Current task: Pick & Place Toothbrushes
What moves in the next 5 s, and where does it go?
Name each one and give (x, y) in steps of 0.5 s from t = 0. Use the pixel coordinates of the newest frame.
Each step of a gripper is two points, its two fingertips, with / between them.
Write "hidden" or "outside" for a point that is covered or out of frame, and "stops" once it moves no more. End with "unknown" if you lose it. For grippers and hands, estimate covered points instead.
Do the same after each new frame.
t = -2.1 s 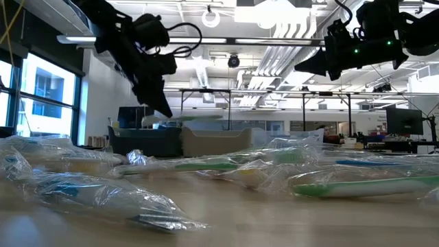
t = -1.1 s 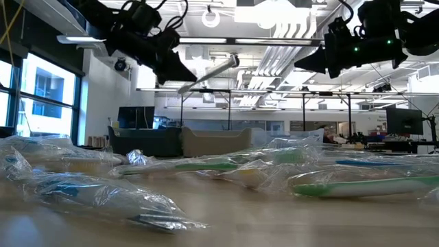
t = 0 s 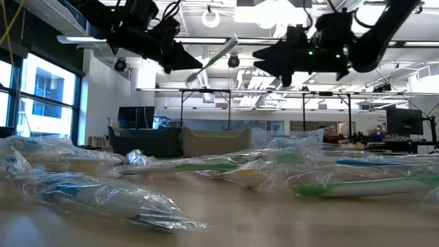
wrapped green and white toothbrush: (212, 60) (212, 60) (212, 60) (213, 60) (214, 59) (215, 60) (215, 66) (223, 77) (252, 85) (269, 101) (279, 115)
robot's left gripper: (203, 66)/(203, 66) (203, 66)/(203, 66) (203, 65)/(203, 65) (203, 65)/(203, 65) (203, 66)/(203, 66) (202, 66)/(203, 64) (202, 66)/(203, 64) (193, 80)/(195, 77) (185, 83)/(186, 80) stops
robot's right gripper: (252, 56)/(253, 64) (225, 55)/(226, 64) (216, 46)/(216, 54) (214, 48)/(215, 50) (215, 50)/(215, 51) (215, 50)/(215, 51) (215, 55)/(216, 56) (224, 66)/(224, 67) (254, 76)/(254, 77) (276, 91)/(277, 92) (277, 108)/(278, 109)

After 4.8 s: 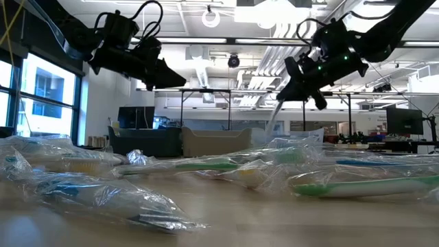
wrapped green and white toothbrush: (276, 112) (283, 119) (289, 127) (295, 135) stops
robot's left gripper: (185, 83)/(186, 81) (185, 84)/(186, 81) (185, 84)/(186, 81) (185, 84)/(186, 81) (185, 84)/(186, 81) (185, 83)/(187, 79) (185, 81)/(187, 77) (174, 64)/(176, 60) (164, 76)/(165, 73) (160, 66)/(160, 66) (138, 63)/(138, 62)
robot's right gripper: (277, 99)/(278, 100) (278, 111)/(281, 114) (284, 114)/(292, 118) (286, 111)/(294, 113) (274, 96)/(280, 100) (270, 89)/(274, 92) (271, 89)/(272, 90) (268, 86)/(269, 87) (261, 73)/(261, 74) (257, 61)/(257, 62) (256, 70)/(256, 71)

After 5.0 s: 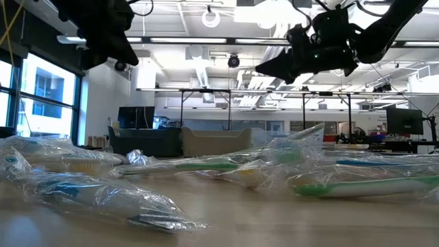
wrapped blue and white toothbrush: (74, 152) (74, 152) (74, 152) (74, 152) (74, 152) (74, 152) (72, 152) (73, 152) (93, 139) (117, 122) (147, 103)
robot's left gripper: (138, 63)/(138, 62) (136, 96)/(136, 96) (134, 107)/(134, 107) (114, 123)/(114, 123) (106, 130)/(107, 130) (93, 134)/(109, 130) (93, 152)/(109, 150) (96, 164)/(112, 162) (98, 163)/(101, 163) (128, 131)/(130, 130) (171, 102)/(172, 101)
robot's right gripper: (256, 70)/(256, 71) (257, 75)/(258, 75) (258, 78)/(259, 79) (259, 84)/(260, 85) (260, 84)/(260, 85) (260, 85)/(261, 86) (260, 86)/(261, 86) (261, 88)/(261, 89) (261, 88)/(261, 89) (264, 80)/(265, 81) (270, 74)/(271, 74)

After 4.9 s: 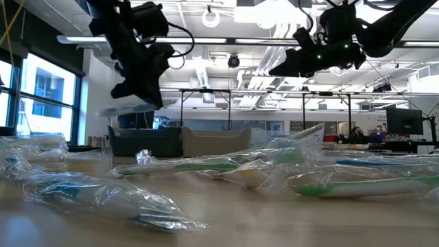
wrapped blue and white toothbrush: (136, 108) (187, 81) (200, 83) (212, 108) (214, 118) hidden hidden hidden hidden hidden hidden
robot's left gripper: (159, 107)/(160, 106) (197, 71)/(197, 70) (207, 73)/(208, 73) (221, 101)/(222, 101) (220, 118)/(221, 118) (219, 121)/(222, 120) (216, 117)/(223, 117) (222, 118)/(223, 117) (233, 91)/(233, 90) (201, 80)/(202, 80) (153, 72)/(154, 72)
robot's right gripper: (269, 73)/(270, 73) (270, 73)/(270, 74) (266, 69)/(267, 70) (279, 70)/(280, 71) (282, 70)/(283, 70) (282, 72)/(283, 72) (282, 72)/(283, 72) (281, 74)/(282, 74) (283, 80)/(283, 80) (282, 79)/(282, 79) (280, 76)/(281, 76)

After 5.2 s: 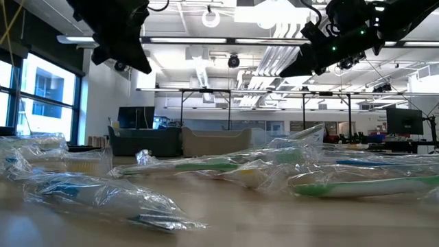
wrapped orange and white toothbrush: hidden hidden hidden hidden hidden hidden hidden hidden (4, 124) (53, 111) (102, 98)
robot's left gripper: (151, 71)/(151, 71) (136, 81)/(136, 81) (112, 87)/(112, 86) (0, 92)/(1, 92) outside outside outside outside outside (72, 54)/(72, 54) (127, 69)/(127, 69)

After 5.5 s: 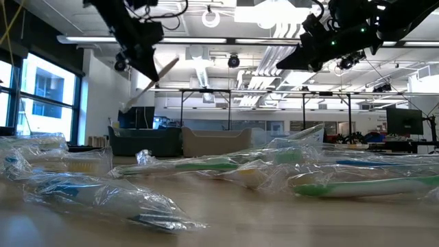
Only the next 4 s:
wrapped orange and white toothbrush: (150, 85) (156, 110) (148, 128) (147, 135) hidden hidden hidden hidden hidden
robot's left gripper: (156, 81)/(156, 81) (162, 108)/(162, 108) (150, 129)/(150, 129) (149, 130)/(153, 131) (151, 130)/(157, 130) (165, 125)/(169, 124) stops
robot's right gripper: (276, 67)/(277, 68) (276, 67)/(277, 68) (276, 67)/(277, 68) (276, 67)/(277, 68) (276, 68)/(277, 68) (278, 69)/(279, 69) (285, 72)/(286, 73) stops

